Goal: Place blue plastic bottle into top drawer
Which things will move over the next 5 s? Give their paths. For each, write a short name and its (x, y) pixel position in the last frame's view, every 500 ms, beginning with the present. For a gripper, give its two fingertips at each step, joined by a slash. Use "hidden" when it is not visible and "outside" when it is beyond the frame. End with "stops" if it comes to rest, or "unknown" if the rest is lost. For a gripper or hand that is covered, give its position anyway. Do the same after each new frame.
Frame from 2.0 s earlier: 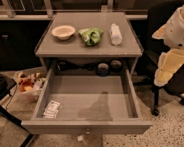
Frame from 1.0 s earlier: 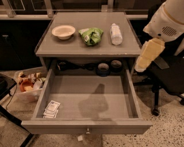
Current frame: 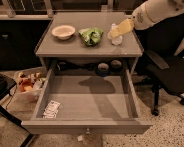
robot gripper: (109, 36)/(128, 17) (108, 31)/(131, 18) (105, 29)/(133, 22) (104, 27)/(134, 29) (103, 28)/(133, 33) (102, 29)/(132, 34) (102, 30)/(131, 35) (101, 32)/(130, 36) (99, 32)/(127, 36) (102, 36)/(124, 38) (106, 36)/(124, 37)

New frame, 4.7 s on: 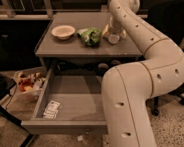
clear plastic bottle with blue label: (115, 34) (116, 33) (119, 30) (123, 25) (128, 30) (134, 42) (134, 48) (131, 51) (124, 70) (117, 87) (112, 92)
robot gripper: (103, 36)/(124, 38) (108, 36)/(123, 36) (112, 32)/(126, 33) (116, 26)/(130, 28) (119, 31)/(133, 30) (124, 43)/(136, 40) (124, 49)/(137, 45) (122, 53)/(134, 49) (115, 72)/(127, 68) (109, 90)/(120, 84) (105, 97)/(116, 87)

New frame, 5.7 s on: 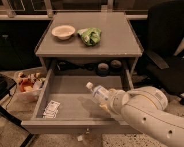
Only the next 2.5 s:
clear plastic bottle with blue label: (105, 98) (100, 96) (93, 99) (88, 101) (86, 102) (85, 103)
robot gripper: (101, 106)/(110, 91) (96, 104)/(106, 89) (89, 105)/(97, 93) (85, 108)/(93, 96) (83, 108)/(91, 97) (81, 109)/(90, 96)

